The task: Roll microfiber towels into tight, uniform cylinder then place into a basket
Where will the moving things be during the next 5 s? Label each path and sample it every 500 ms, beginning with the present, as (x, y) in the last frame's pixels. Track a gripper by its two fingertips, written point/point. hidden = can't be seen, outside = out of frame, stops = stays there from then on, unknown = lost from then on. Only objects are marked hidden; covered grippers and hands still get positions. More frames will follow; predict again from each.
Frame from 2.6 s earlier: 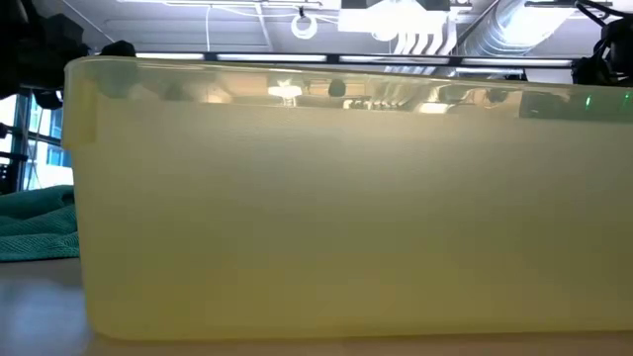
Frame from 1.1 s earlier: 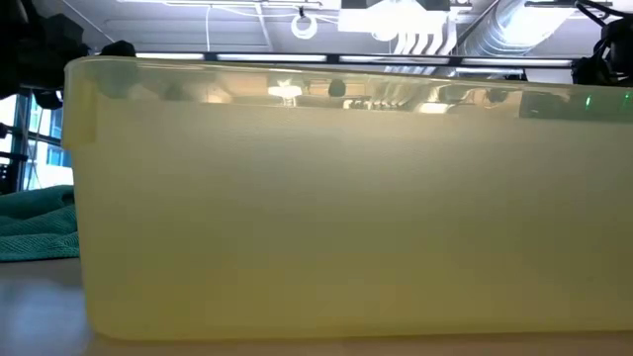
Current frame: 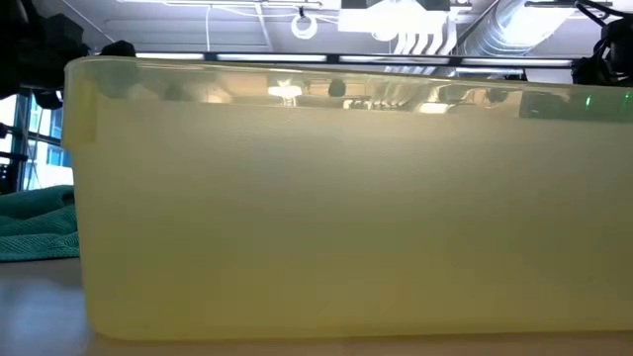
green microfiber towel: (47, 224) (47, 224) (47, 224) (47, 224) (47, 224) (47, 224) (48, 225) (50, 226) (51, 226) (80, 226) hidden
left gripper: (160, 100)/(156, 105) (159, 85)/(156, 90) (159, 71)/(156, 75) (157, 50)/(154, 53) (156, 18)/(153, 21) (203, 21)/(199, 33) (205, 68)/(197, 81) (157, 126)/(143, 133) (110, 184)/(89, 185) (119, 193)/(105, 193) (169, 172)/(161, 174)

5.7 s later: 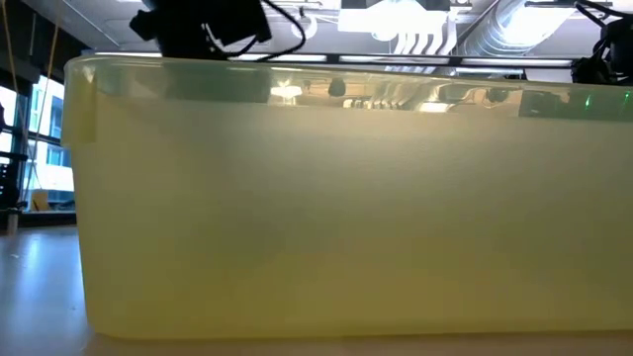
left gripper: (235, 148)/(228, 150) (237, 188)/(229, 190) (270, 218)/(260, 220) (279, 219)/(268, 221) (285, 220)/(273, 222) stops
right gripper: (485, 133)/(490, 138) (485, 133)/(490, 138) (485, 133)/(490, 138) (492, 126)/(496, 132) (498, 119)/(502, 126) (498, 112)/(502, 119) (505, 53)/(508, 67) (478, 58)/(483, 70) (438, 78)/(447, 90) (409, 120)/(424, 130) (406, 159)/(430, 166)

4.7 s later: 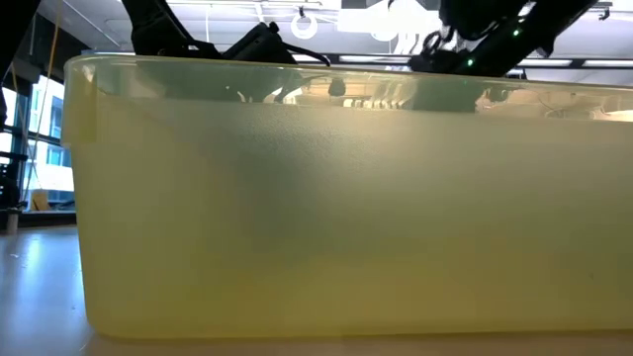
translucent yellow plastic bin: (354, 200) (354, 200) (354, 200) (349, 200) (339, 197) (334, 192) stops
left gripper: (285, 220)/(273, 222) (285, 220)/(273, 222) (285, 220)/(273, 222) (285, 220)/(273, 222) (285, 220)/(273, 222) (285, 220)/(273, 222) (285, 220)/(273, 222) (285, 220)/(273, 222) (285, 220)/(273, 222) (287, 214)/(275, 216) (296, 187)/(286, 189)
right gripper: (404, 143)/(423, 152) (408, 173)/(435, 178) (406, 199)/(434, 203) (442, 203)/(469, 206) (516, 183)/(544, 186) (541, 170)/(565, 172) (500, 173)/(525, 176) (530, 175)/(553, 178) (560, 177)/(581, 179) (577, 164)/(597, 166) (536, 88)/(555, 90)

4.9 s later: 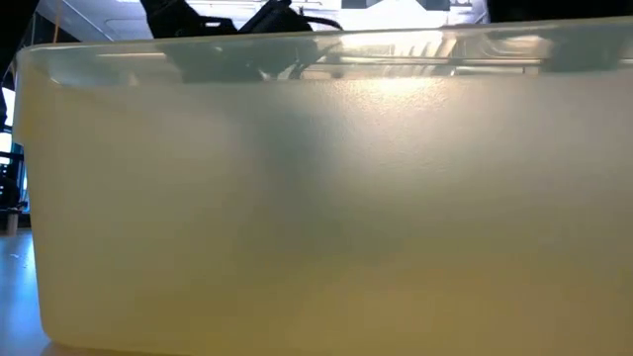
left gripper: (295, 193)/(285, 195) (299, 163)/(289, 165) (297, 158)/(287, 160) (285, 180)/(275, 182) (275, 198)/(265, 200) (276, 200)/(266, 202) stops
right gripper: (552, 107)/(574, 109) (471, 14)/(479, 17) outside outside outside outside outside outside (447, 94)/(469, 97) (450, 173)/(475, 176) (455, 198)/(477, 200)

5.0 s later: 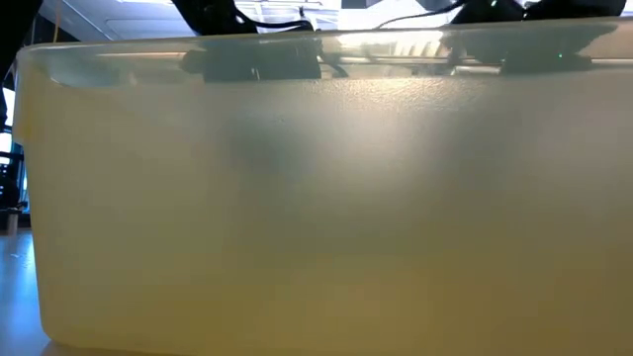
left gripper: (275, 204)/(265, 206) (275, 199)/(265, 201) (279, 169)/(269, 171) (287, 123)/(279, 127) (291, 77)/(283, 81) (279, 63)/(271, 67) (285, 113)/(277, 117) (272, 139)/(262, 143) (260, 166)/(247, 169) (247, 193)/(232, 196) (247, 193)/(232, 196)
right gripper: (455, 198)/(477, 200) (449, 207)/(463, 209) (436, 183)/(446, 186) (392, 121)/(400, 125) (382, 75)/(390, 79) (392, 59)/(400, 63) (374, 117)/(382, 121) (391, 142)/(401, 146) (408, 167)/(421, 171) (425, 193)/(440, 196) (425, 193)/(440, 196)

